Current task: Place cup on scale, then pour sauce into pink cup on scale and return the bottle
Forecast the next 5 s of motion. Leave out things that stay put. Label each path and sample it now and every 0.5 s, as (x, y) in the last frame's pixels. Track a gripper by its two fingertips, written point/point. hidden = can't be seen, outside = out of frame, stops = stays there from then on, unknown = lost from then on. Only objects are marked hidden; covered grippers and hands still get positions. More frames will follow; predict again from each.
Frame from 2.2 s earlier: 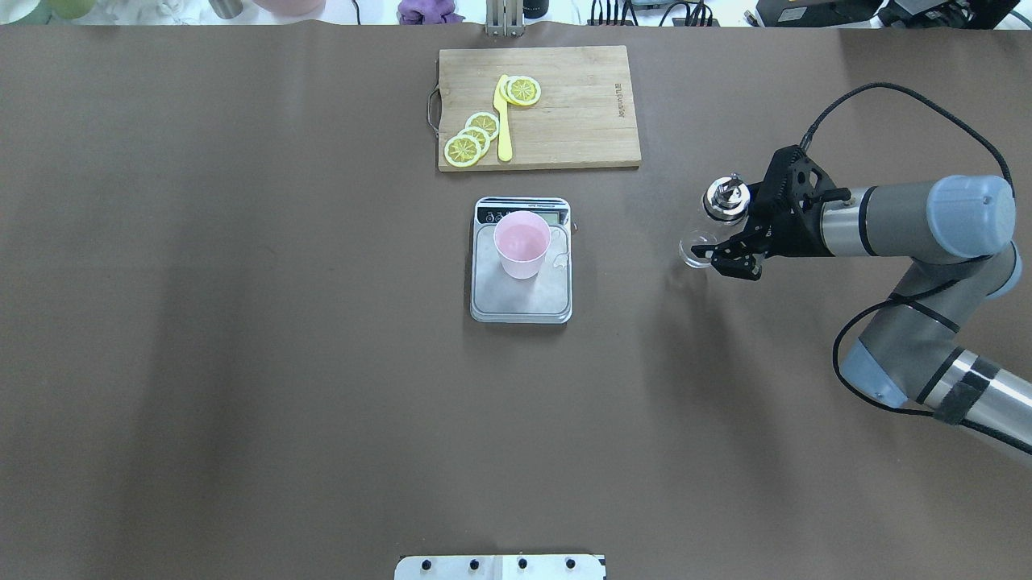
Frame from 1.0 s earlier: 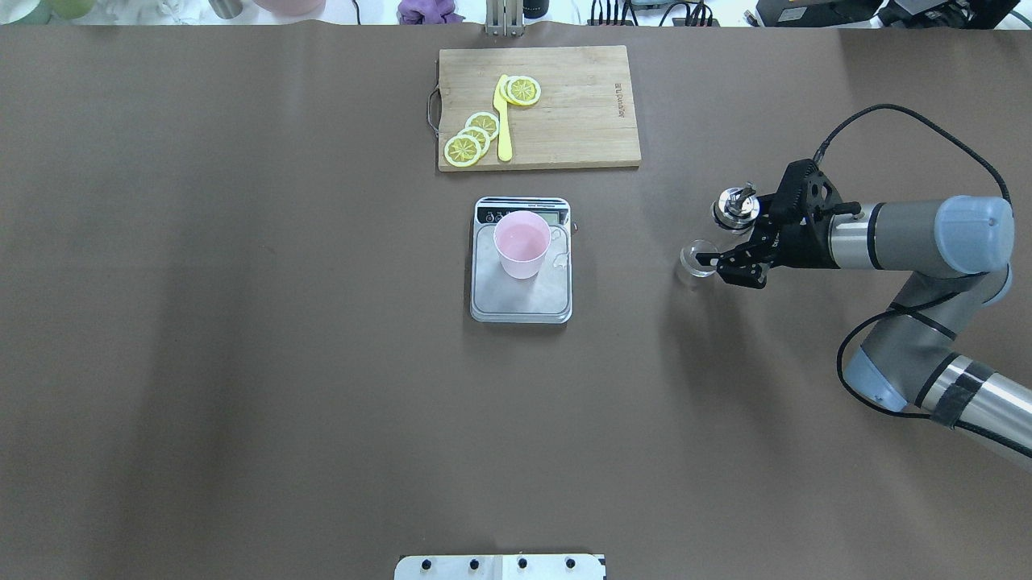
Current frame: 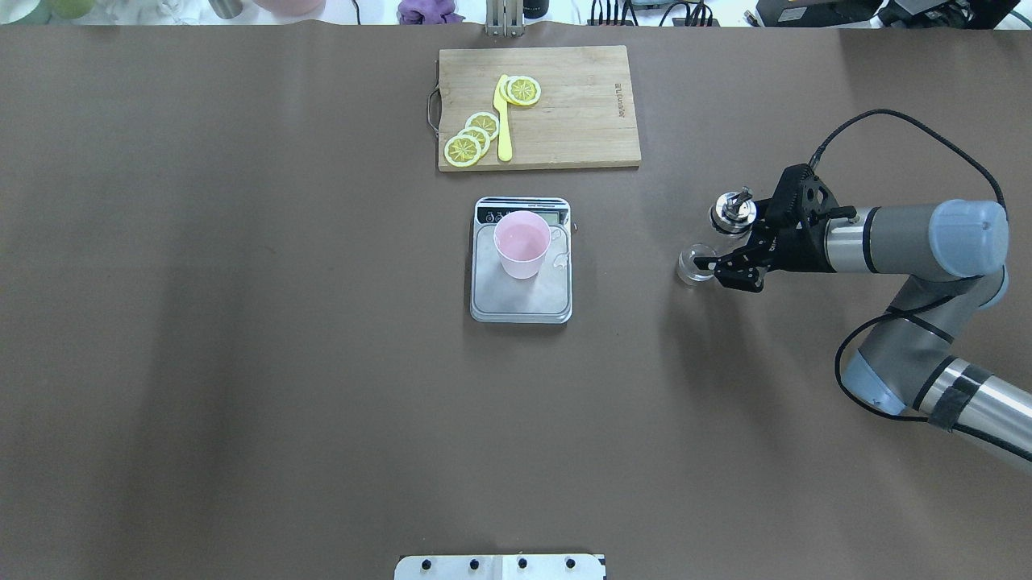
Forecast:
robot's right gripper: (695, 261)/(710, 228) (693, 260)/(708, 228) (693, 267)/(715, 221) (702, 270)/(724, 223) (751, 295)/(773, 247) (831, 280)/(860, 235) (951, 244)/(996, 213) outside outside outside outside

